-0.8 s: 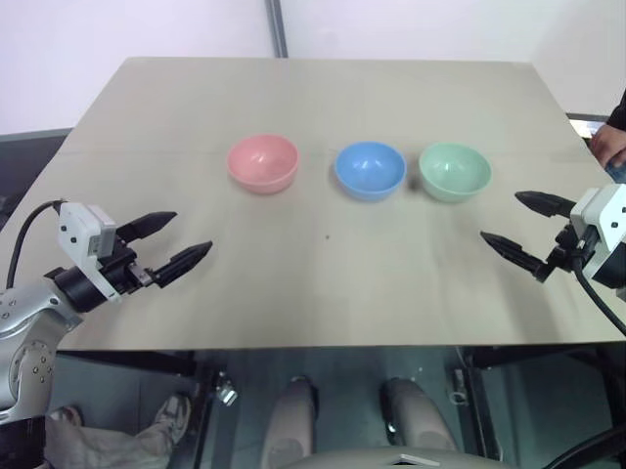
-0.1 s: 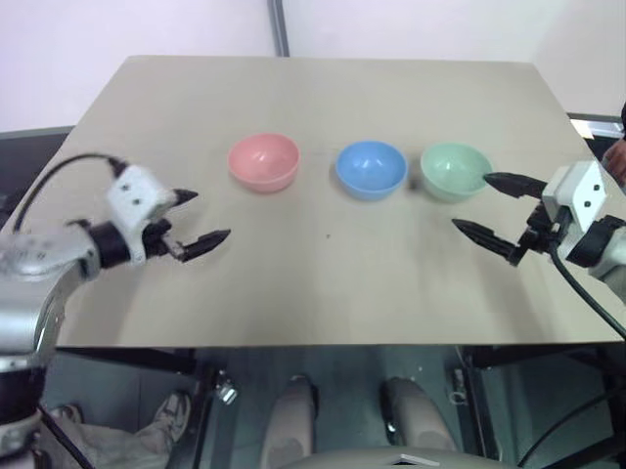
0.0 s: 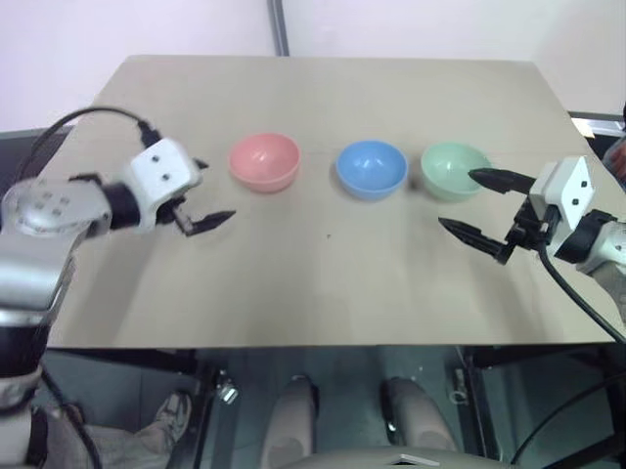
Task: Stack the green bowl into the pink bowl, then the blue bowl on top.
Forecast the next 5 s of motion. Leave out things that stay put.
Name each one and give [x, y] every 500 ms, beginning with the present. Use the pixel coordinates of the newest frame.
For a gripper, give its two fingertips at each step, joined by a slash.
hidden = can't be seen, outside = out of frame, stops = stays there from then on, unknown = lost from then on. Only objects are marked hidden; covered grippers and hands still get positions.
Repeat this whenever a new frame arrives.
pink bowl: [263, 163] [263, 163] [276, 189] [288, 214] [299, 234] stops
green bowl: [455, 171] [455, 171] [455, 171] [455, 171] [455, 171] [452, 169] [454, 165] [409, 180] [328, 209] [304, 229] [299, 230]
left gripper: [208, 165]/[237, 211] [257, 176]/[270, 205] [277, 191]/[283, 229] [298, 207]/[297, 253] [305, 211]/[303, 265] [264, 207]/[274, 263] [242, 211]/[256, 263] [224, 215]/[242, 261] [202, 225]/[224, 266] [192, 229]/[215, 268] [190, 227]/[213, 266]
right gripper: [468, 173]/[438, 218] [445, 175]/[418, 223] [443, 175]/[416, 222] [442, 174]/[414, 221] [440, 172]/[414, 216] [443, 168]/[420, 204] [441, 177]/[427, 195] [397, 193]/[391, 209] [328, 211]/[326, 241] [311, 201]/[310, 239] [340, 192]/[338, 215]

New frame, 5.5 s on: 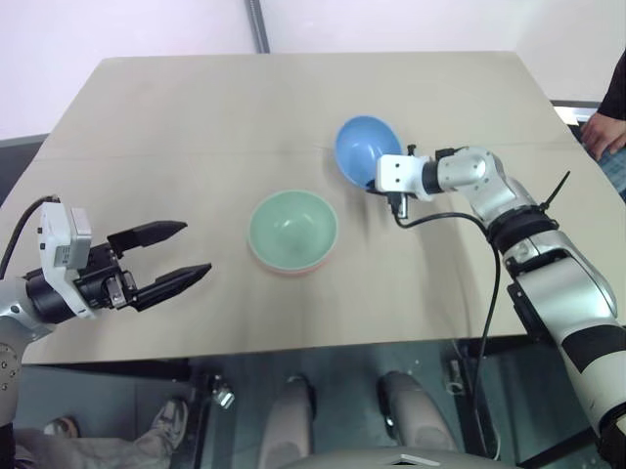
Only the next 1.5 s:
blue bowl: [368, 152] [321, 183] [299, 219] [301, 227]
right gripper: [369, 184]/[366, 191] [325, 206]/[328, 221] [326, 195]/[326, 238] [366, 185]/[358, 238]

